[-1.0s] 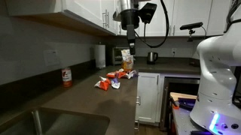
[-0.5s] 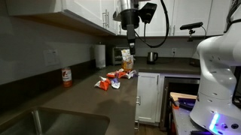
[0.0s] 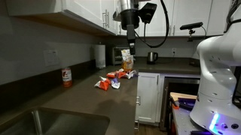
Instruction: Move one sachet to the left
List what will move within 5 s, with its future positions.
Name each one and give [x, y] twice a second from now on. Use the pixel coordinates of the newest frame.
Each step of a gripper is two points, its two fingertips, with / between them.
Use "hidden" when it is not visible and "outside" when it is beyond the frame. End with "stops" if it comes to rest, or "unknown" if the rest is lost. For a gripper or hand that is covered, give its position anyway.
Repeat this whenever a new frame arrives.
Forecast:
orange and white sachet: [124, 75] [124, 75] [124, 75] [124, 75] [124, 75] [124, 75] [124, 75] [123, 75] [123, 75] [122, 73] [120, 68]
gripper: [133, 55]/[133, 54] [126, 55]/[123, 55] [123, 56]/[119, 59] [124, 59]/[120, 63] [129, 66]/[125, 71] [131, 72]/[126, 76] [127, 72]/[122, 76] [124, 72]/[120, 77] [124, 73]/[121, 77] [123, 74]/[122, 76] [120, 69]/[119, 70]

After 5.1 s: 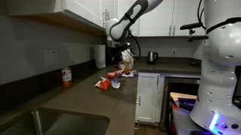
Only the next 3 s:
orange and white sachet: [119, 67] [113, 71] [107, 75] [108, 73] [111, 70] [114, 71] [111, 79]
gripper: [118, 67]/[117, 68] [113, 71]/[111, 71] [106, 75]/[103, 76] [108, 75]/[103, 76] [111, 68]/[103, 70] [110, 68]/[105, 72] [105, 65]/[102, 72]

